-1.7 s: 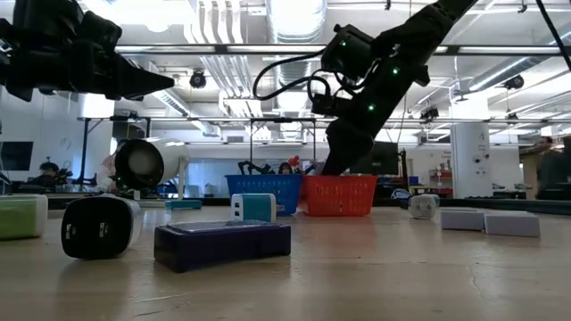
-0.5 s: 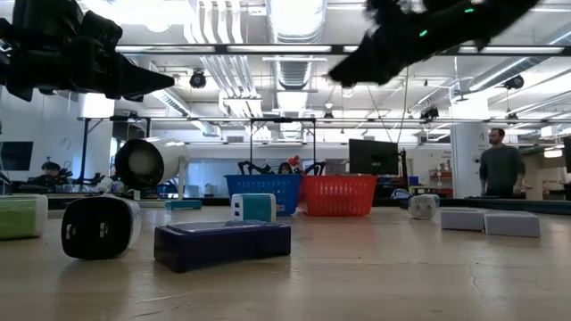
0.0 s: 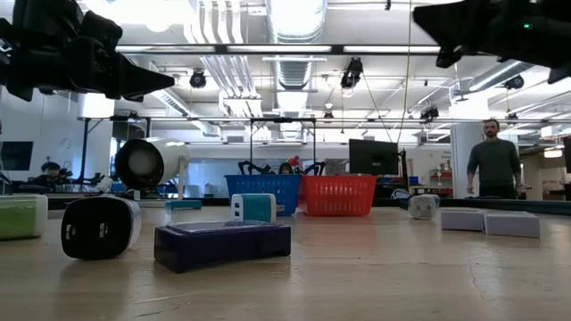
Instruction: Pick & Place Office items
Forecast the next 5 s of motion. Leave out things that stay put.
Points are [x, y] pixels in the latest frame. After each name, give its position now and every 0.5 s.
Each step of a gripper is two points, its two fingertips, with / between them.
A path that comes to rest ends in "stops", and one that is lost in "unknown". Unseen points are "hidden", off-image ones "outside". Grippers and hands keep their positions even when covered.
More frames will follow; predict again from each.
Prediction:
robot's left gripper: [174, 82]/[174, 82] [174, 82]/[174, 82] [174, 81]/[174, 81] [178, 59]/[177, 59] [143, 90]/[143, 89] [114, 161]/[98, 156] [111, 190]/[79, 185] [108, 217]/[75, 216] [118, 217]/[103, 218] [174, 185]/[163, 183] [204, 34]/[197, 24]
robot's right gripper: [411, 14]/[410, 16] [425, 29]/[425, 29] [425, 33]/[425, 34] [424, 35]/[424, 36] [424, 35]/[424, 36] [423, 40]/[423, 41] stops

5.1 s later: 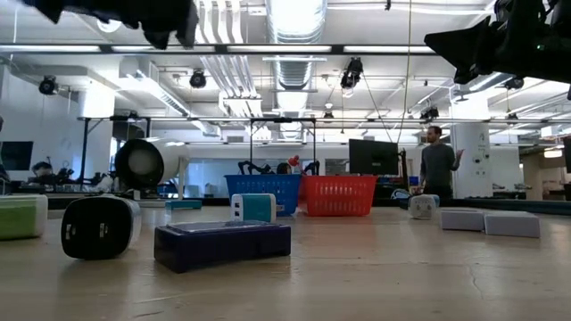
small black device: [189, 24] [188, 29] [186, 35] [185, 40] hidden hidden hidden hidden hidden hidden hidden
robot's left gripper: [196, 17]/[189, 7] [166, 30]/[158, 19] [166, 50]/[159, 41] [193, 38]/[192, 29] [260, 93]/[261, 90] [278, 181]/[279, 183] [271, 185]/[272, 187] [259, 55]/[250, 39] [202, 25]/[202, 24] [195, 65]/[195, 65] [190, 88]/[190, 88]
robot's right gripper: [423, 40]/[422, 41] [423, 40]/[422, 41] [423, 40]/[422, 41] [422, 41]/[422, 42] [422, 41]/[422, 42] [422, 42]/[422, 42] [422, 42]/[422, 42] [422, 41]/[422, 42] [421, 43]/[421, 43] [420, 46]/[420, 46] [412, 32]/[412, 33]

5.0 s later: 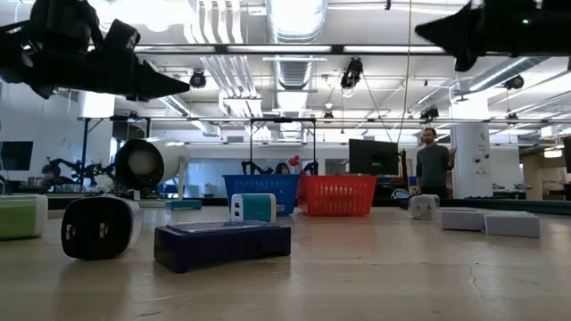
white USB charger: [422, 207] [422, 207] [422, 207] [422, 207] [422, 207] [420, 207] [416, 207] [411, 207] [364, 137] [397, 56] [419, 36]
blue plastic basket: [261, 194] [261, 194] [261, 194] [261, 194] [261, 194] [261, 194] [261, 194] [261, 194] [247, 194] stops
red plastic basket: [337, 195] [337, 195] [337, 195] [337, 195] [337, 195] [337, 195] [337, 195] [337, 195] [326, 195] stops
robot's right gripper: [412, 32]/[412, 33] [394, 30]/[394, 30] [408, 68]/[408, 68] [422, 141]/[418, 143] [426, 179]/[418, 179] [426, 200]/[417, 200] [423, 207]/[414, 206] [414, 205]/[410, 205] [366, 133]/[363, 136] [396, 47]/[390, 54] [420, 34]/[415, 40]

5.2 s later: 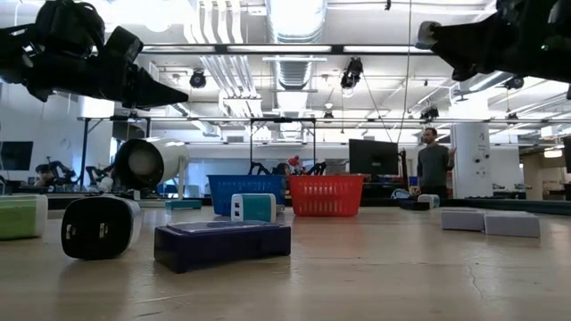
white USB charger: [427, 35] [427, 41] [381, 62] [328, 116] [324, 161] hidden hidden hidden hidden hidden hidden
robot's right gripper: [429, 34]/[423, 40] [436, 36]/[430, 43] [374, 55]/[375, 61] [329, 122]/[331, 122] [325, 166]/[325, 165] [314, 180]/[317, 180] [314, 183]/[316, 182] [313, 163]/[316, 164] [322, 26]/[323, 36] [407, 15]/[406, 18] [436, 24]/[436, 24]

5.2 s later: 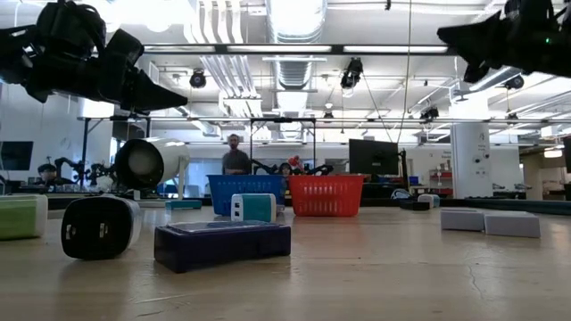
flat teal box: [184, 205] [184, 205] [184, 205] [184, 205] [184, 205] [184, 205] [185, 205] [185, 205] [183, 207] [185, 192] [191, 173]
robot's left gripper: [188, 103]/[188, 102] [188, 107]/[188, 107] [194, 121]/[194, 121] [194, 162]/[195, 163] [193, 182]/[199, 190] [189, 184]/[195, 193] [189, 194]/[193, 201] [187, 206]/[188, 211] [191, 211]/[186, 213] [189, 206]/[183, 207] [209, 158]/[202, 159]
robot's right gripper: [436, 34]/[436, 34] [433, 45]/[433, 45] [434, 44]/[434, 44] [433, 45]/[433, 45] [430, 51]/[430, 51] stops

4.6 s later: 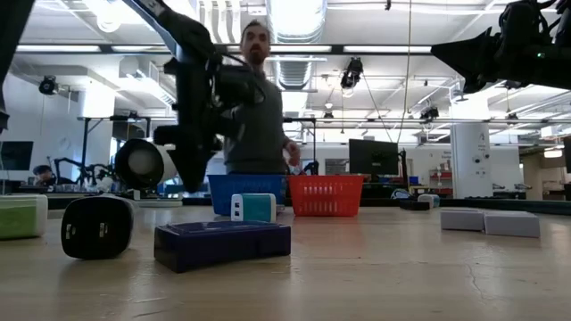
flat teal box: [186, 187] [193, 167] [196, 156] [198, 160] [205, 163] hidden [137, 0] [138, 16] [156, 52] [199, 102] [243, 153]
robot's left gripper: [198, 191]/[192, 193] [209, 157]/[202, 158] [208, 159]/[200, 159] [209, 161]/[200, 163] [234, 151]/[224, 154] [253, 61]/[243, 56] outside outside [146, 32]/[135, 23] [201, 7]/outside [257, 152]/[254, 155]
robot's right gripper: [430, 50]/[430, 50] [430, 50]/[430, 50] [430, 50]/[430, 50] [431, 47]/[431, 47] [424, 59]/[424, 59] [420, 64]/[420, 64] [418, 85]/[418, 85] [418, 77]/[418, 77] [419, 76]/[419, 76] [419, 72]/[419, 72] [419, 71]/[419, 71]

